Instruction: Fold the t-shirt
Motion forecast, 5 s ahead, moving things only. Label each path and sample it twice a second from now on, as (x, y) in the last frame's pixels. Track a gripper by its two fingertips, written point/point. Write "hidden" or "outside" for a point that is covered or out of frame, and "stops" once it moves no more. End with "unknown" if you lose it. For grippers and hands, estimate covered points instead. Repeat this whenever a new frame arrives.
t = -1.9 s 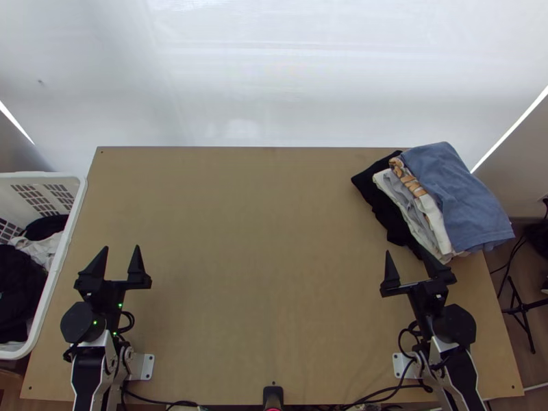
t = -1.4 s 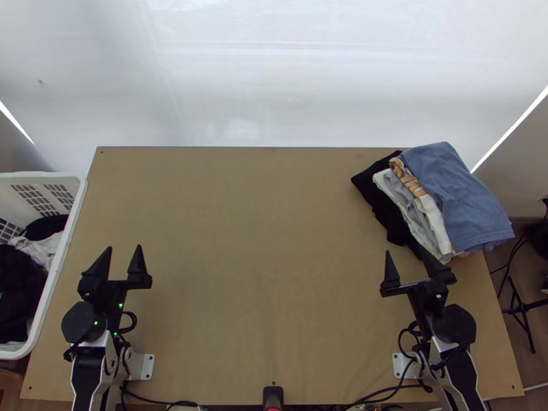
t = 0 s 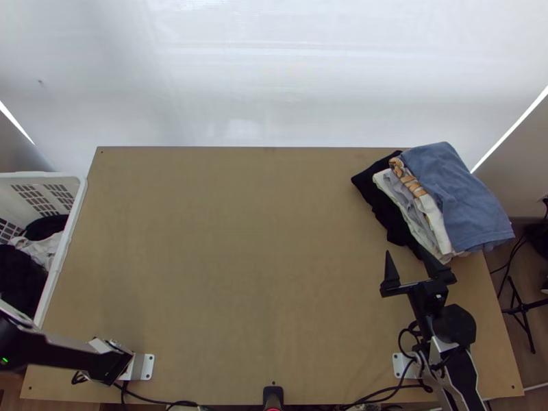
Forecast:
black t-shirt: (17, 291) (17, 291) (17, 291) (16, 286) (13, 268) (33, 238) (98, 220) (178, 251) (204, 296) (212, 315) (213, 317)
robot's left gripper: outside outside outside/(18, 286) (14, 289)/(14, 289) outside outside (109, 177)/(109, 177) (218, 249)/(218, 249) (240, 339)/(240, 339) (217, 318)/(224, 353) (163, 199)/(188, 203)

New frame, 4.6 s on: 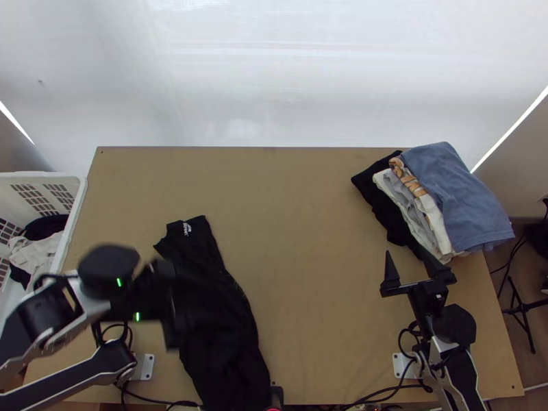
robot's left gripper: (216, 292)/(228, 325) (147, 193)/(173, 194) (105, 206)/(135, 201) (99, 224)/(129, 217) (109, 226)/(138, 220) (112, 225)/(141, 218) (112, 227)/(141, 221) (112, 230)/(141, 223) (108, 230)/(137, 223) (105, 231)/(133, 223) (101, 228)/(130, 221)
robot's right gripper: (384, 251)/(418, 245) (384, 251)/(418, 245) (381, 252)/(414, 245) (379, 254)/(412, 246) (386, 231)/(420, 225) (331, 178)/(363, 163) (242, 231)/(262, 210) (204, 255)/(219, 235) (194, 280)/(206, 262) (195, 284)/(205, 270) (198, 266)/(198, 266)

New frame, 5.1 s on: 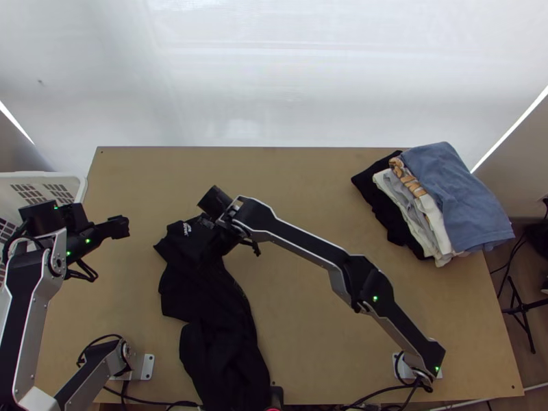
black t-shirt: (213, 317) (219, 308) (249, 280) (262, 267) stops
robot's left gripper: (101, 228)/(130, 220) (99, 226)/(128, 218) (102, 221)/(131, 215) (105, 218)/(134, 211) (105, 217)/(134, 211) (105, 214)/(134, 207) (107, 216)/(135, 209) (105, 216)/(133, 208) (100, 217)/(129, 209) (101, 214)/(129, 206) (101, 211)/(129, 202)
robot's right gripper: (198, 264)/(199, 263) (226, 238)/(226, 238) (314, 196)/(314, 196) (341, 214)/(356, 210) (290, 201)/(310, 186) (249, 215)/(257, 205) (204, 265)/(208, 251) (187, 284)/(190, 268) (185, 270)/(189, 255) (192, 264)/(195, 250) (194, 267)/(198, 254)

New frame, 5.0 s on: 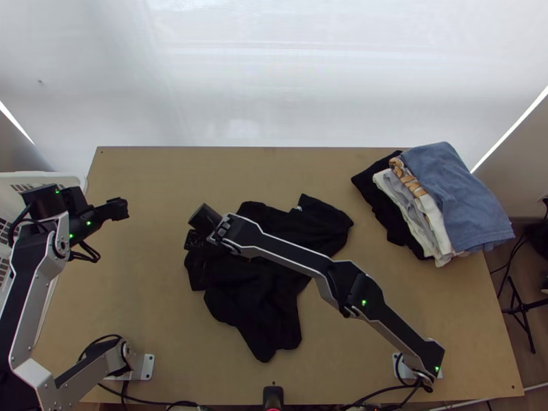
black t-shirt: (264, 266) (264, 266) (265, 265) (273, 258) (281, 251) (286, 250) (285, 251) (286, 252) (283, 248) (278, 243) (268, 236)
robot's left gripper: (101, 211)/(129, 202) (101, 210)/(129, 201) (100, 210)/(128, 202) (111, 211)/(139, 204) (154, 226)/(181, 229) (193, 251)/(217, 264) (227, 271)/(242, 299) (253, 274)/(264, 304) (262, 292)/(264, 298) (229, 230)/(229, 230) (183, 213)/(183, 213)
robot's right gripper: (194, 267)/(198, 254) (193, 271)/(196, 259) (192, 246)/(192, 246) (231, 167)/(231, 167) (313, 120)/(314, 120) (328, 119)/(329, 119) (327, 130)/(327, 130) (331, 134)/(331, 134) (336, 133)/(336, 132) (343, 136)/(344, 136) (352, 143)/(353, 143)

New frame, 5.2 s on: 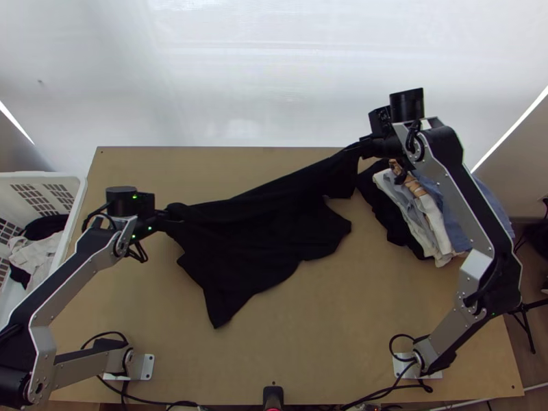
black t-shirt: (264, 234) (262, 234) (260, 229) (256, 229) (256, 229) (256, 229) (256, 229) (257, 229) (258, 229) (250, 223) (245, 201)
robot's left gripper: (170, 214)/(170, 214) (169, 214)/(169, 214) (162, 209)/(162, 209) (142, 208)/(165, 205) (139, 219)/(166, 226) (140, 227)/(161, 248) (154, 226)/(167, 243) (159, 221)/(169, 236) (162, 217)/(167, 224) (146, 169)/(146, 169) (113, 128)/(113, 128)
robot's right gripper: (358, 144)/(358, 144) (353, 146)/(353, 146) (344, 135)/(344, 135) (339, 146)/(339, 146) (334, 144)/(334, 144) (334, 144)/(335, 144) (339, 144)/(340, 144) (345, 144)/(345, 144) (346, 143)/(347, 143) (349, 135)/(349, 135) (362, 120)/(362, 120)

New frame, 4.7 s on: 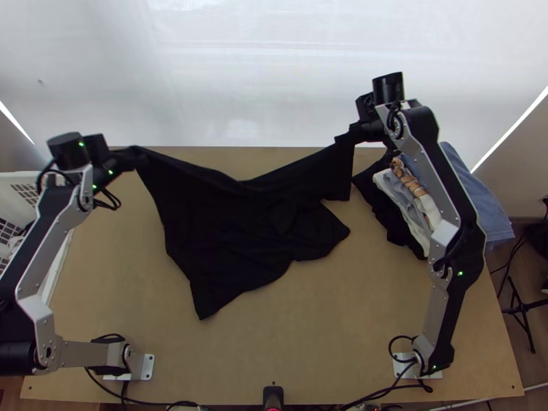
black t-shirt: (246, 221) (245, 187) (244, 153) (251, 158) (268, 221) (262, 270) (253, 289) (256, 270) (256, 251) (256, 247) (253, 243)
robot's left gripper: (134, 150)/(134, 150) (98, 120)/(98, 120) (61, 87)/(61, 87) outside outside outside (92, 198)/(92, 198) (126, 161)/(126, 161) (133, 148)/(133, 148) (130, 153)/(130, 153) (123, 153)/(123, 153)
robot's right gripper: (352, 131)/(352, 131) (375, 108)/(375, 108) (403, 80)/(403, 80) (544, 45)/(544, 44) outside outside (388, 176)/(388, 176) (360, 155)/(360, 155) (367, 139)/(367, 139) (365, 148)/(365, 148) (366, 150)/(367, 150)

